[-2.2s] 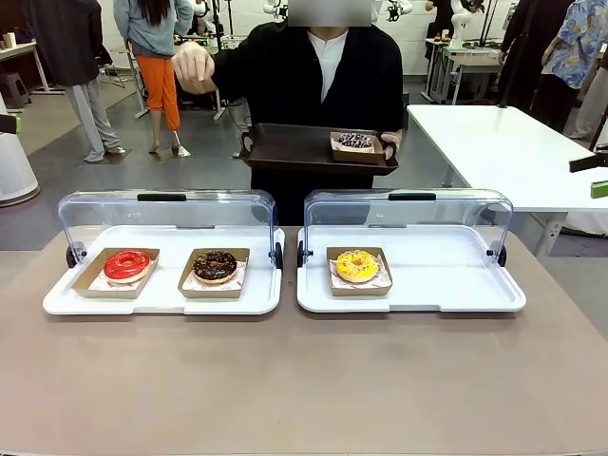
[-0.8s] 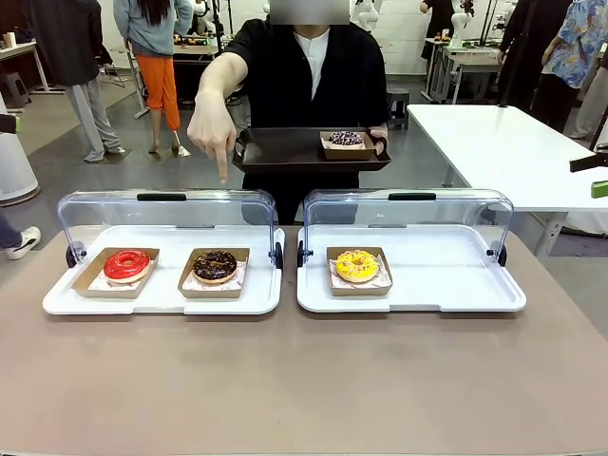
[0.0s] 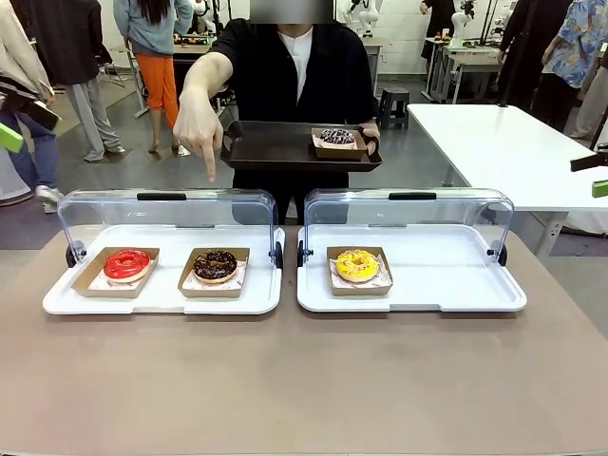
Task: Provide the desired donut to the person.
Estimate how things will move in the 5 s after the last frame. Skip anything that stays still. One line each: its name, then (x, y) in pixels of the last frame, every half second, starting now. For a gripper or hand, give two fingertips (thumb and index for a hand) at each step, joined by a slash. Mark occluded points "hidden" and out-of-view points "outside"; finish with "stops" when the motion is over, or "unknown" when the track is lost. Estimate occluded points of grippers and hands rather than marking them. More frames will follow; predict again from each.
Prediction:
hand on the left: (219, 150)/(212, 180) (217, 151)/(214, 181) (223, 148)/(219, 178) (227, 148)/(223, 178) (229, 150)/(224, 180) (229, 152)/(224, 184) (229, 154)/(224, 187) stops
robot's left gripper: (22, 147)/(59, 128) (91, 223)/(126, 196) (141, 291)/(172, 261) (151, 296)/(178, 266) (151, 296)/(178, 267) (152, 297)/(179, 267) (161, 302)/(181, 274) (171, 300)/(188, 272) (173, 302)/(189, 275) (176, 303)/(192, 276) (182, 302)/(192, 284)

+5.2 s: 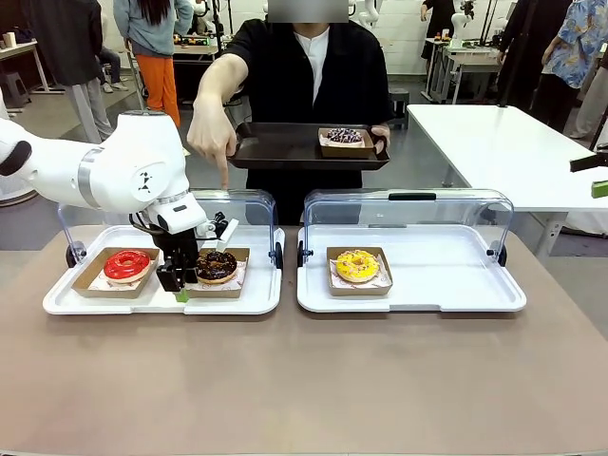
chocolate donut in paper box: (215, 272) (215, 272) (218, 274) (218, 273) (212, 267) (199, 255) (193, 196) (204, 170) (205, 168) stops
dark serving tray with handles: (309, 146) (309, 146) (309, 145) (308, 145) (306, 146) (301, 149) (299, 149) (299, 146) (295, 150) (290, 161) (288, 168)
white-sprinkled dark donut in paper box: (346, 142) (346, 142) (347, 142) (346, 141) (344, 143) (340, 145) (340, 146) (340, 142) (337, 147) (338, 158) (339, 164)
hand on the left: (232, 155)/(225, 190) (232, 153)/(225, 188) (233, 147)/(226, 179) (229, 109)/(222, 127) (227, 113)/(216, 123) (237, 131)/(226, 143) (237, 130)/(225, 142) (236, 128)/(223, 141) (231, 130)/(215, 142) (224, 138)/(207, 148) (220, 143)/(203, 151)
hand on the right: (371, 130)/(379, 149) (371, 130)/(380, 149) (372, 130)/(381, 148) (373, 130)/(381, 148) (371, 132)/(379, 150) (369, 133)/(375, 152) (370, 133)/(375, 153) (371, 129)/(375, 149) (367, 126)/(376, 152) (368, 135)/(380, 163) (370, 139)/(382, 168)
robot's left gripper: (184, 300)/(191, 288) (189, 296)/(189, 295) (190, 295)/(190, 294) (191, 294)/(192, 293) (184, 285)/(185, 284) (159, 260)/(159, 260) (148, 198)/(148, 198) (163, 173)/(163, 173) stops

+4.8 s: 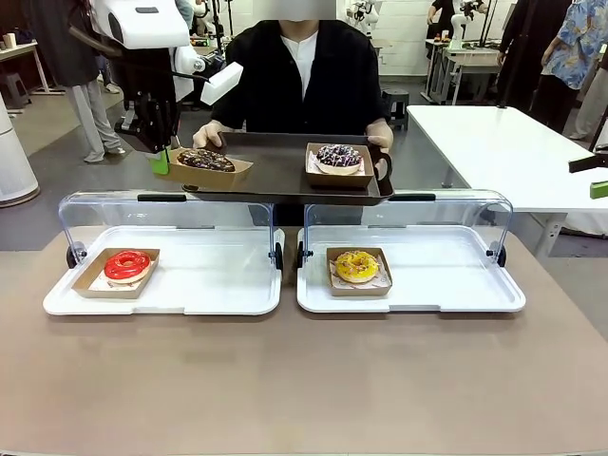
chocolate donut in paper box: (205, 168) (211, 163) (226, 145) (248, 144) (257, 153) (256, 157) (254, 160) (253, 162) (252, 162) (252, 161) (252, 157)
hand on the left: (219, 143)/(202, 151) (220, 143)/(204, 152) (220, 143)/(204, 154) (219, 143)/(203, 154) (218, 143)/(202, 155) (217, 143)/(202, 156) (214, 143)/(201, 155) (205, 144)/(199, 157) (202, 145)/(198, 158) (203, 145)/(198, 156) (212, 142)/(199, 153)
robot's left gripper: (162, 171)/(163, 171) (163, 171)/(163, 171) (188, 142)/(188, 141) (225, 149)/(225, 149) (229, 157)/(229, 157) (227, 166)/(233, 159) (226, 164)/(233, 156) (224, 164)/(236, 151) (223, 163)/(236, 150) (211, 145)/(227, 131) (142, 143)/(162, 125)

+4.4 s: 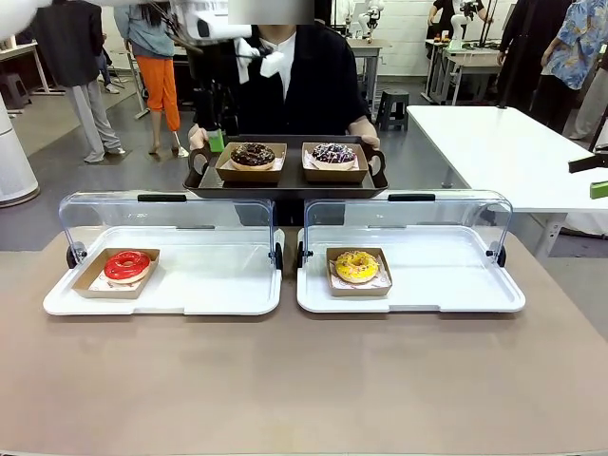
chocolate donut in paper box: (252, 162) (252, 158) (258, 154) (280, 145) (337, 136) (400, 132) (455, 134) (493, 144) (515, 156) (523, 167) (522, 167)
dark serving tray with handles: (286, 166) (287, 163) (292, 159) (313, 150) (362, 138) (412, 131) (456, 132) (486, 141) (505, 153) (513, 163) (511, 163)
white-sprinkled dark donut in paper box: (334, 162) (334, 159) (338, 154) (352, 146) (396, 131) (430, 122) (458, 119) (477, 128) (491, 141) (499, 150) (498, 150)
hand on the left: (201, 145)/(198, 157) (210, 143)/(199, 154) (221, 141)/(206, 150) (243, 138)/(231, 143) (291, 132)/(290, 143) (357, 134)/(362, 144) (421, 141)/(430, 149) (471, 154)/(480, 161) (500, 167)/(506, 174) (512, 176)/(517, 185) (508, 177)/(514, 186)
hand on the right: (363, 139)/(374, 162) (362, 137)/(374, 161) (363, 135)/(376, 158) (374, 131)/(387, 151) (399, 116)/(408, 126) (409, 109)/(419, 113) (424, 108)/(427, 114) (447, 116)/(437, 127) (463, 129)/(453, 136) (472, 138)/(461, 143) (472, 138)/(464, 143)
robot's left gripper: (219, 152)/(234, 139) (154, 135)/(174, 119) (111, 176)/(131, 153) (110, 179)/(130, 156) (110, 180)/(130, 156) (76, 149)/(92, 134) outside/(9, 132) outside/(7, 153) outside/(15, 163) outside/(24, 163) outside/(24, 163)

